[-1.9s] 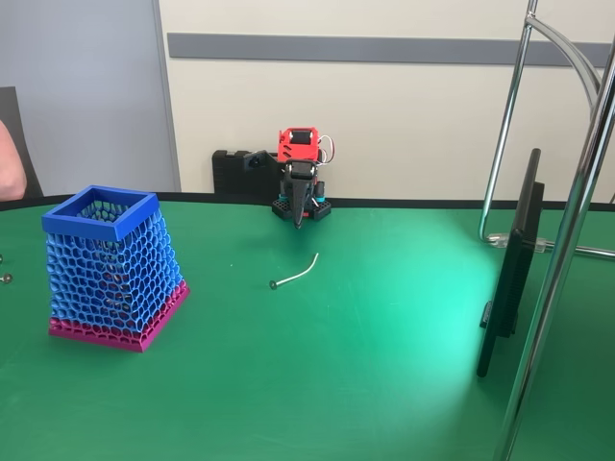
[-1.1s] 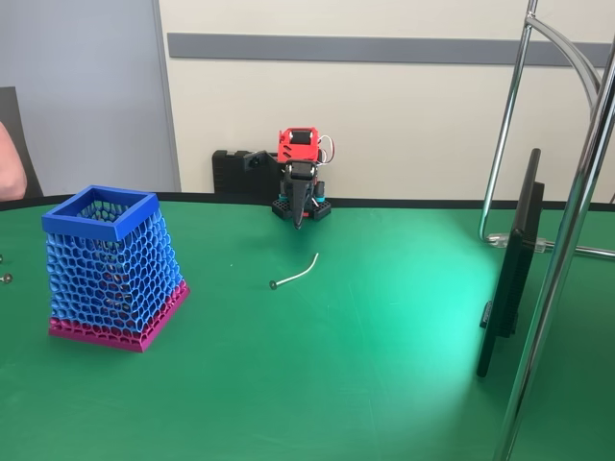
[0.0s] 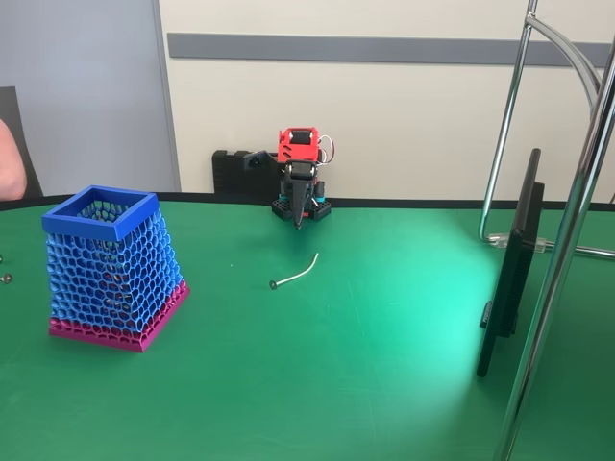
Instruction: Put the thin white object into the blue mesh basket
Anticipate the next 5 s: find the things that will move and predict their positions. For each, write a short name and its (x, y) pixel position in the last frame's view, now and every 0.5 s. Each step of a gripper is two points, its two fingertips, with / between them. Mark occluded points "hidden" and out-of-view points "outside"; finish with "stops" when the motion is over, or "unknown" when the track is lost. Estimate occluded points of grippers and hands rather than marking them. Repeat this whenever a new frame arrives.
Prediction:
gripper: (297, 230)/(297, 230) (297, 230)/(297, 230) (295, 230)/(295, 230) (296, 230)/(296, 230) (284, 231)/(284, 231) (280, 238)/(280, 238) (278, 259)/(282, 261) (281, 272)/(288, 274) (280, 277)/(287, 280) (277, 282)/(285, 285) (275, 285)/(282, 288)

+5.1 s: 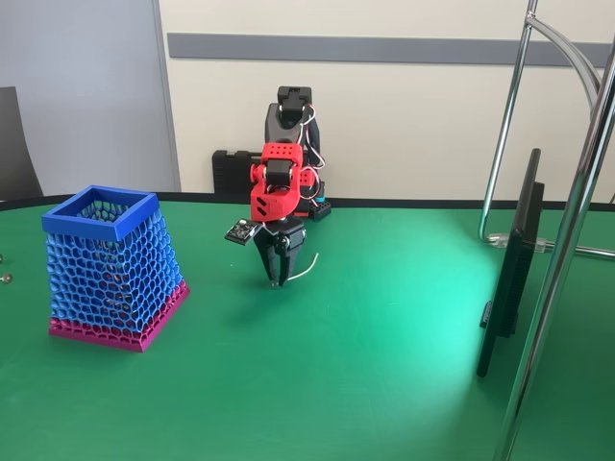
thin white bent stick with metal head: (296, 273) (291, 271) (284, 270) (257, 264) (204, 218) (181, 185) (161, 145) (142, 151) (124, 188) (105, 225) (105, 250)
gripper: (275, 285)/(282, 288) (272, 286)/(277, 288) (271, 286)/(271, 286) (238, 264)/(239, 264) (183, 181)/(184, 181) (168, 139)/(169, 139) (159, 70)/(160, 70) (113, 89)/(114, 89) (90, 149)/(91, 149) (78, 182)/(90, 182) (131, 188)/(144, 186)

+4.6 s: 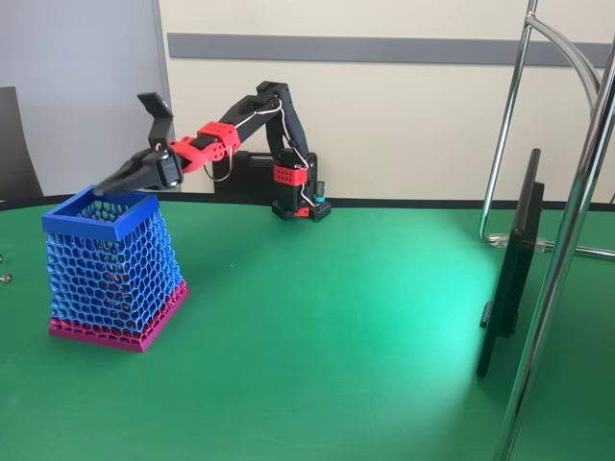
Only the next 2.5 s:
thin white bent stick with metal head: (102, 232) (106, 254) (110, 276) (114, 298) stops
gripper: (81, 189)/(94, 189) (144, 180)/(158, 177) (217, 171)/(230, 164) (264, 192)/(273, 184) (292, 218)/(296, 212) (298, 228)/(298, 228)

